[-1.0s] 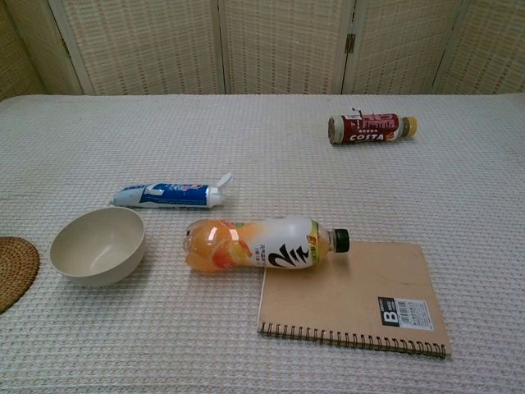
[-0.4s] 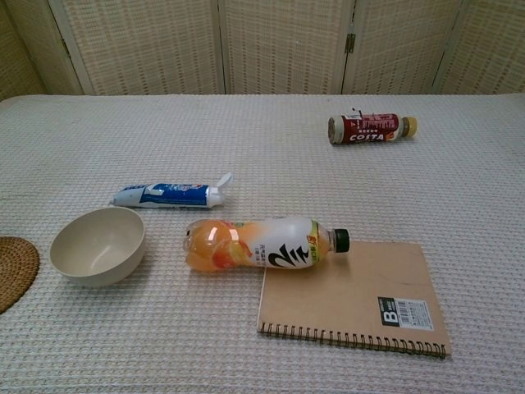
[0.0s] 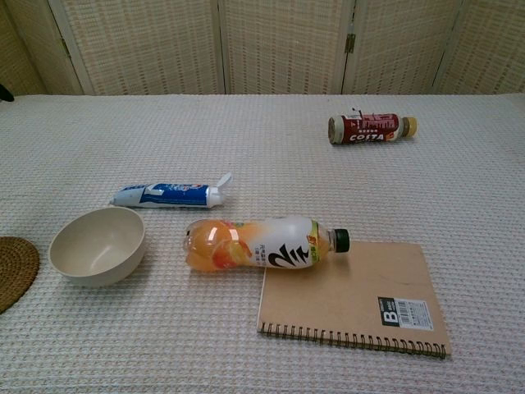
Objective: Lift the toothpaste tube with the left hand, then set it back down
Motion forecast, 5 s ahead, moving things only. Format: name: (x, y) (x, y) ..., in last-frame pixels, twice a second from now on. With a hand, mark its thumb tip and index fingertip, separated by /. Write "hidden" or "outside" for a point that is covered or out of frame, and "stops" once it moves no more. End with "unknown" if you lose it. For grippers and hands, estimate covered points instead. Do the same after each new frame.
blue and white toothpaste tube: (171, 195) (171, 195) (171, 195) (171, 195) (170, 198) (177, 190) (194, 163) (225, 147) (241, 142) (238, 140) (236, 138)
left robot hand: outside (132, 162)/(161, 122) (165, 192)/(193, 158) (150, 209)/(168, 185) (146, 212)/(162, 190) (159, 200)/(168, 182) (174, 176)/(183, 157) (202, 163)/(211, 141) (216, 158)/(225, 135) (213, 156)/(222, 133) (209, 154)/(218, 131)
right robot hand: outside outside outside outside outside outside outside (446, 140)/(392, 69) (360, 140)/(309, 77) (341, 151)/(295, 95) (351, 158)/(307, 105)

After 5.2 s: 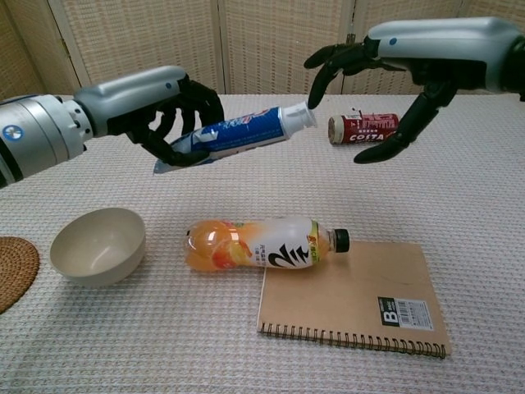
blue and white toothpaste tube: (236, 137) (232, 126) (237, 115) (241, 106) (240, 101) (237, 98) (232, 98) (212, 147) (188, 180) (187, 192) (187, 192)
left robot hand: (208, 154)/(217, 130) (205, 149)/(210, 124) (211, 139)/(215, 115) (215, 132)/(219, 106) (217, 129)/(220, 102) (215, 127)/(217, 100) (212, 125)/(213, 99) (192, 165)/(197, 143) (164, 181)/(176, 153) (109, 163)/(133, 115) (26, 139)/(50, 89)
right robot hand: (355, 160)/(311, 108) (344, 122)/(302, 15) (288, 49)/(269, 2) (250, 5)/(242, 0) (244, 0)/(236, 0) outside outside outside outside outside outside

